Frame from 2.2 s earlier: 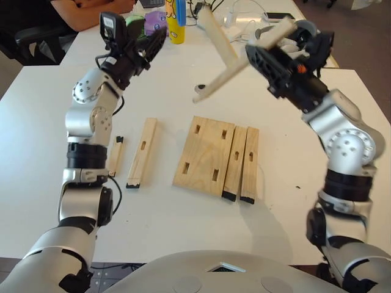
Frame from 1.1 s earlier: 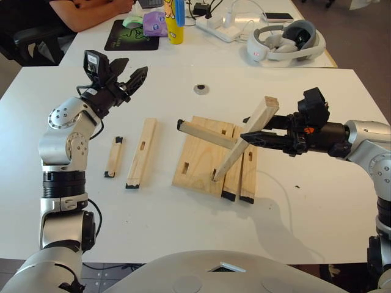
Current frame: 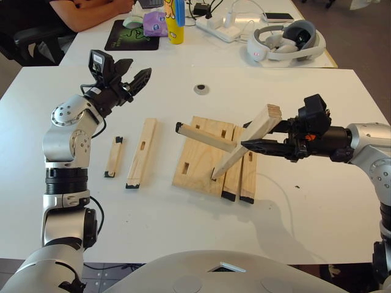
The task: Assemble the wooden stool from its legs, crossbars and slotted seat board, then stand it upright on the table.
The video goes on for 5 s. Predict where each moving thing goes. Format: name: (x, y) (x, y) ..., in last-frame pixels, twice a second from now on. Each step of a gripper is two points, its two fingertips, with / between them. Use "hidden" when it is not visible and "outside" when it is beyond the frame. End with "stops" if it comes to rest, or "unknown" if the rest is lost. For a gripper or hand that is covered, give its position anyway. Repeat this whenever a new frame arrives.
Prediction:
long slotted wooden leg: (247, 141) (245, 143) (241, 145) (236, 139) (234, 127) (233, 118) stops
short wooden crossbar: (205, 137) (204, 141) (201, 143) (197, 139) (196, 128) (196, 119) (196, 115) stops
slotted wooden seat board: (204, 156) (204, 155) (204, 152) (200, 144) (198, 134) (201, 128) stops
left gripper: (133, 60)/(152, 68) (133, 60)/(152, 68) (133, 59)/(152, 68) (134, 60)/(152, 69) (135, 60)/(153, 69) (136, 61)/(154, 70) (123, 63)/(142, 71) (87, 55)/(110, 59) (71, 51)/(95, 53) (68, 54)/(91, 55) (65, 60)/(89, 60)
right gripper: (241, 143)/(243, 126) (238, 146)/(241, 128) (233, 151)/(236, 132) (228, 147)/(230, 127) (228, 135)/(230, 115) (229, 129)/(234, 106) (238, 145)/(251, 122) (238, 153)/(263, 145) (225, 157)/(253, 159) (217, 162)/(242, 165) (214, 164)/(239, 167)

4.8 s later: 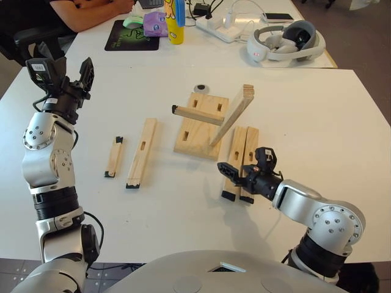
long slotted wooden leg: (233, 115) (233, 115) (233, 115) (233, 115) (233, 115) (230, 115) (221, 114) stops
short wooden crossbar: (197, 115) (197, 115) (197, 115) (197, 115) (197, 115) (195, 115) (185, 117) stops
slotted wooden seat board: (202, 126) (202, 126) (202, 126) (202, 126) (202, 126) (199, 126) (191, 126) stops
long slotted wooden leg: (235, 164) (234, 164) (233, 163) (232, 163) (232, 163) (233, 163) (238, 145) (264, 58) (242, 13) (216, 43) (211, 59)
long slotted wooden leg: (250, 165) (250, 165) (250, 165) (253, 165) (258, 165) stops
left gripper: (65, 57)/(89, 57) (65, 63)/(89, 62) (62, 67)/(86, 65) (63, 69)/(86, 67) (65, 69)/(89, 68) (69, 66)/(92, 65) (72, 60)/(95, 60) (80, 50)/(101, 51) (113, 18)/(129, 18) (157, 2)/(170, 9) (191, 13)/(203, 30)
right gripper: (218, 164)/(243, 166) (211, 165)/(234, 167) (216, 167)/(239, 166) (218, 173)/(240, 168) (221, 180)/(241, 172) (224, 182)/(241, 175) (232, 164)/(249, 159) (253, 79)/(271, 76) (237, 19)/(251, 16) (206, 68)/(220, 57) (206, 109)/(215, 89)

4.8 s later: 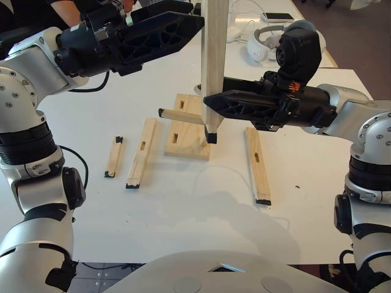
long slotted wooden leg: (221, 114) (221, 114) (221, 114) (221, 114) (221, 114) (221, 114) (221, 114) (221, 114) (221, 114) (236, 104) (241, 101)
short wooden crossbar: (185, 117) (185, 117) (185, 117) (185, 117) (185, 117) (185, 117) (185, 117) (185, 117) (185, 117) (201, 112) (206, 110)
slotted wooden seat board: (191, 126) (191, 126) (191, 126) (191, 126) (191, 126) (191, 126) (191, 126) (191, 126) (191, 126) (198, 122) (201, 121)
long slotted wooden leg: (214, 56) (207, 63) (200, 70) (197, 80) (196, 91) (182, 98) (149, 98) (113, 86) (121, 85) (131, 85) (148, 89)
left gripper: (193, 6)/(204, 22) (188, 23)/(201, 42) (184, 40)/(198, 63) (181, 53)/(196, 76) (179, 65)/(194, 85) (166, 72)/(180, 91) (136, 75)/(148, 94) (101, 65)/(112, 82) (110, 69)/(121, 82) (121, 69)/(132, 82) (137, 76)/(149, 89)
right gripper: (203, 100)/(214, 82) (211, 121)/(218, 101) (219, 143)/(222, 120) (224, 150)/(224, 128) (227, 149)/(225, 128) (227, 153)/(225, 135) (223, 165)/(225, 151) (201, 167)/(204, 160) (191, 161)/(193, 158) (209, 153)/(212, 151) (207, 138)/(209, 136)

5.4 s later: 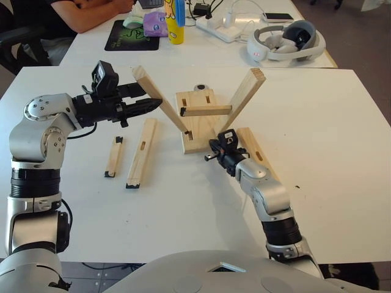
short wooden crossbar: (206, 110) (206, 110) (206, 110) (206, 110) (206, 110) (206, 110) (206, 110) (207, 111) (209, 111) (211, 112) (215, 112)
long slotted wooden leg: (161, 101) (165, 109) (166, 111) (165, 109) (165, 109) (166, 108) (167, 108) (170, 108) (175, 108) (180, 107) (186, 110)
left gripper: (150, 88)/(162, 101) (155, 97)/(166, 110) (155, 99)/(166, 113) (154, 97)/(164, 112) (153, 95)/(163, 112) (155, 94)/(164, 111) (156, 93)/(165, 111) (161, 93)/(169, 110) (169, 93)/(176, 110) (176, 93)/(183, 110) (181, 96)/(188, 113)
right gripper: (209, 142)/(212, 140) (205, 142)/(209, 140) (203, 142)/(206, 140) (202, 142)/(205, 140) (201, 142)/(204, 140) (200, 142)/(203, 140) (199, 142)/(202, 139) (199, 142)/(202, 139) (198, 142)/(201, 140) stops

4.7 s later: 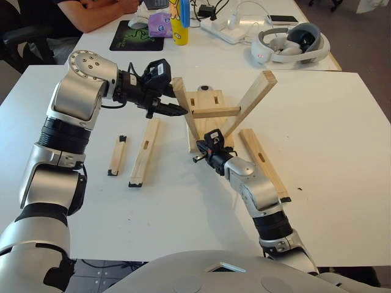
long slotted wooden leg: (249, 103) (249, 101) (248, 94) (247, 94) (247, 94) (247, 95) (246, 96) (245, 96) (249, 97) (246, 98) (238, 99)
short wooden crossbar: (215, 112) (215, 111) (214, 107) (213, 107) (213, 107) (212, 108) (212, 109) (211, 110) (215, 109) (212, 108) (205, 108)
slotted wooden seat board: (208, 121) (208, 120) (206, 117) (206, 117) (205, 117) (205, 118) (205, 118) (203, 119) (207, 117) (205, 117) (201, 116)
long slotted wooden leg: (186, 109) (186, 109) (184, 104) (184, 104) (183, 104) (184, 106) (184, 106) (183, 107) (186, 106) (183, 105) (175, 103)
left gripper: (181, 95)/(188, 112) (181, 98)/(188, 116) (182, 94)/(187, 113) (185, 42)/(190, 50) (175, 0)/(181, 0) (210, 40)/(215, 42) (200, 0)/(206, 0) (171, 4)/(177, 6) (112, 63)/(116, 63) (133, 68)/(137, 68) (134, 73)/(137, 73)
right gripper: (196, 142)/(199, 140) (197, 141)/(201, 140) (204, 133)/(208, 131) (203, 133)/(207, 131) (202, 133)/(206, 131) (202, 134)/(205, 132) (201, 134)/(205, 132) (199, 135)/(203, 133) (236, 140)/(239, 138) (230, 145)/(233, 142) (232, 135)/(235, 133)

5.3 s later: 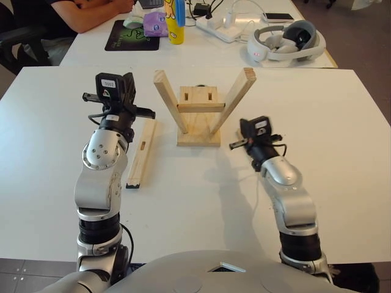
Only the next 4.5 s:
long slotted wooden leg: (234, 100) (234, 100) (234, 100) (234, 100) (234, 100) (234, 99) (234, 99) (233, 98) (232, 99) (214, 107)
short wooden crossbar: (201, 107) (201, 107) (201, 107) (202, 107) (202, 107) (202, 107) (201, 106) (201, 106) (200, 106) (185, 107)
long slotted wooden leg: (170, 101) (171, 101) (171, 100) (172, 100) (172, 100) (172, 100) (171, 99) (171, 98) (170, 98) (157, 93)
left gripper: (128, 73)/(131, 73) (146, 97)/(149, 98) (164, 121)/(167, 123) (179, 140)/(183, 141) (185, 136)/(188, 137) (188, 133)/(191, 135) (183, 138)/(186, 140) (177, 143)/(180, 145) (179, 149)/(181, 151) (172, 140)/(175, 143)
right gripper: (240, 120)/(244, 119) (242, 122)/(246, 121) (244, 125)/(248, 123) (246, 126)/(250, 125) outside outside outside (232, 114)/(234, 112) (223, 115)/(225, 112) (209, 117)/(211, 114)

